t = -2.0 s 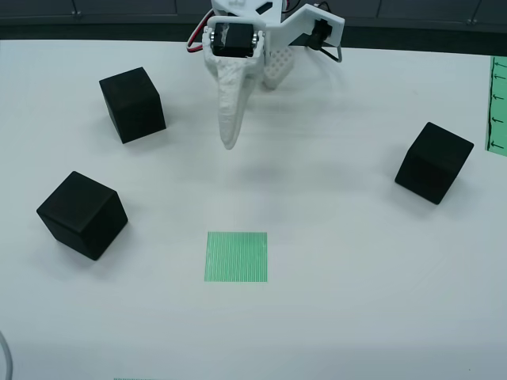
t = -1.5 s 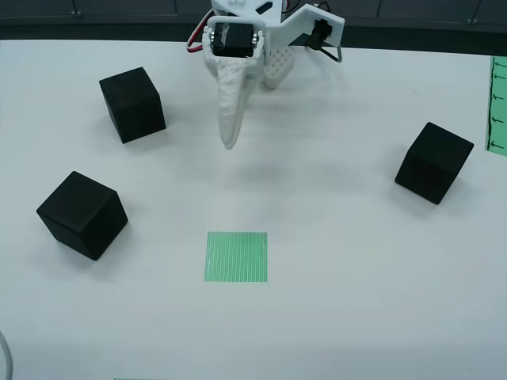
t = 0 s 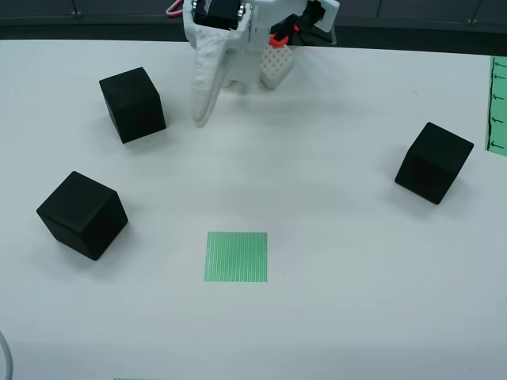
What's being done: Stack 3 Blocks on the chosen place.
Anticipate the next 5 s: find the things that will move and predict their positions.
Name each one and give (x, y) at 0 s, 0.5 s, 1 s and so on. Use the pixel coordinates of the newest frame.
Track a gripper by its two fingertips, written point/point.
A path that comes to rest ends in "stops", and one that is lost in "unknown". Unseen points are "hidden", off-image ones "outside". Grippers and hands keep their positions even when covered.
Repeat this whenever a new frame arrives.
black cube: (133, 105) (133, 105) (133, 105) (133, 105) (133, 105) (133, 105) (134, 109) (133, 121) (166, 157) (209, 198) (230, 229)
white robot gripper: (197, 122)/(200, 126) (137, 97)/(143, 94) (100, 69)/(107, 62) (132, 87)/(120, 65) (155, 105)/(130, 71) (145, 118)/(130, 84) (147, 122)/(131, 89) (143, 137)/(132, 101) (176, 176)/(167, 135) (219, 220)/(211, 176) (239, 256)/(234, 209)

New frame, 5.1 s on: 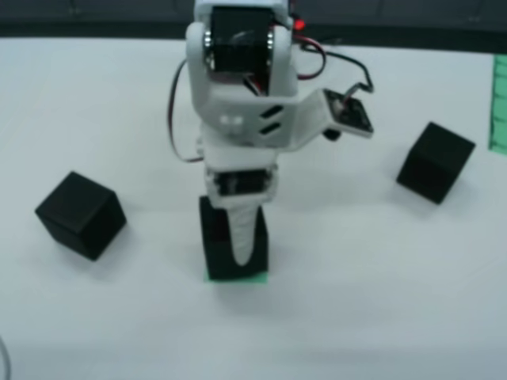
black cube: (234, 235) (231, 236) (234, 244) stops
black cube: (83, 215) (83, 215) (83, 215) (83, 215) (83, 215) (83, 215) (88, 211) (106, 195) (159, 200) (212, 205) (227, 210)
white robot gripper: (242, 264)/(238, 215) (238, 266)/(235, 216) (248, 279)/(240, 217) (151, 243)/(170, 185) (53, 207)/(101, 154) (56, 235)/(105, 177) (57, 235)/(98, 190) (81, 218)/(115, 174) (142, 225)/(163, 177) (203, 232)/(212, 181) (222, 239)/(226, 186)

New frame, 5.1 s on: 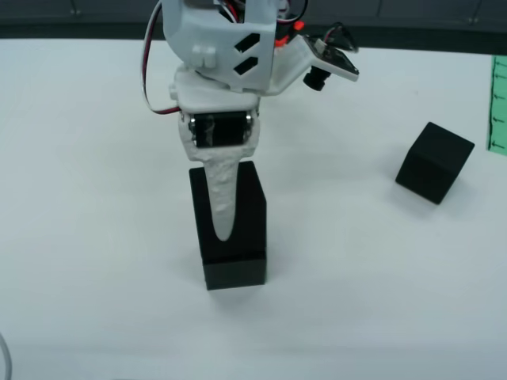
white robot gripper: (223, 240)/(227, 187) (244, 229)/(234, 175) (334, 161)/(270, 132) (420, 131)/(339, 117) (462, 105)/(377, 100) (483, 95)/(396, 94) (494, 116)/(404, 110) (487, 146)/(404, 126) (483, 167)/(407, 139) (477, 174)/(408, 145) (463, 174)/(402, 145)

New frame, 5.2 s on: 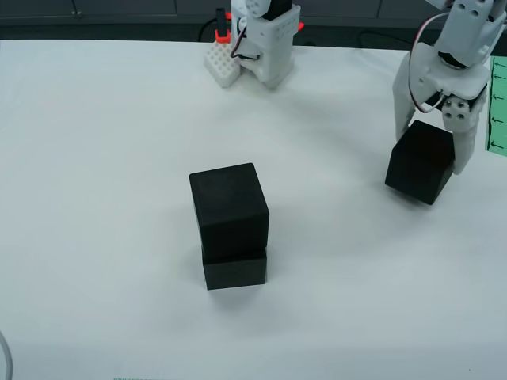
black cube: (423, 162) (378, 149) (360, 129) (332, 116) (271, 109) (210, 101) (202, 132) (207, 152) (216, 156) (223, 160) (225, 165)
white robot gripper: (457, 173)/(400, 145) (413, 161)/(355, 124) (397, 134)/(336, 104) (378, 116)/(300, 95) (322, 111)/(234, 90) (266, 107)/(167, 85) (256, 139)/(161, 122) (256, 161)/(166, 149) (262, 164)/(174, 155) (268, 167)/(179, 158) (269, 168)/(180, 159)

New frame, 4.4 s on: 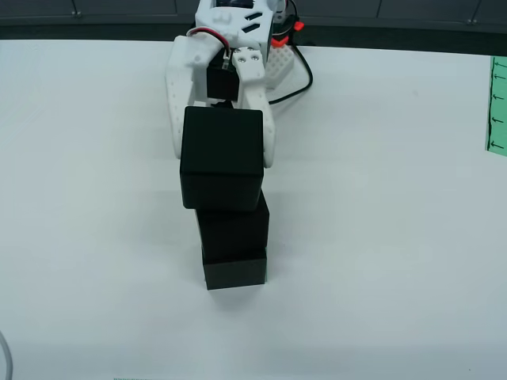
black cube: (223, 159) (224, 164) (226, 169) (229, 168) (231, 167) stops
white robot gripper: (268, 166)/(179, 158) (269, 168)/(180, 159) (269, 169)/(181, 160) (281, 156)/(182, 148) (294, 143)/(184, 136) (299, 129)/(181, 120) (263, 98)/(192, 97) (225, 65)/(209, 76) (223, 77)/(215, 93) (228, 103)/(227, 109) (231, 126)/(232, 126)

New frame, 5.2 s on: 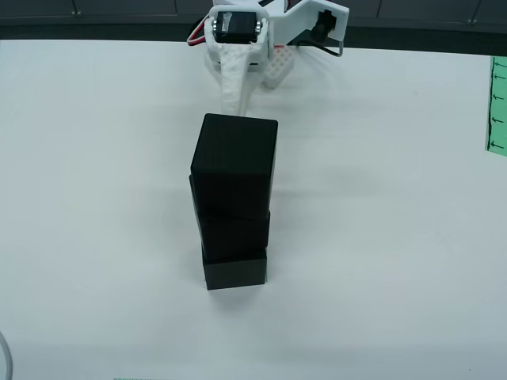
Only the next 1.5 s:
white robot gripper: (231, 134)/(233, 132) (234, 148)/(234, 143) stops

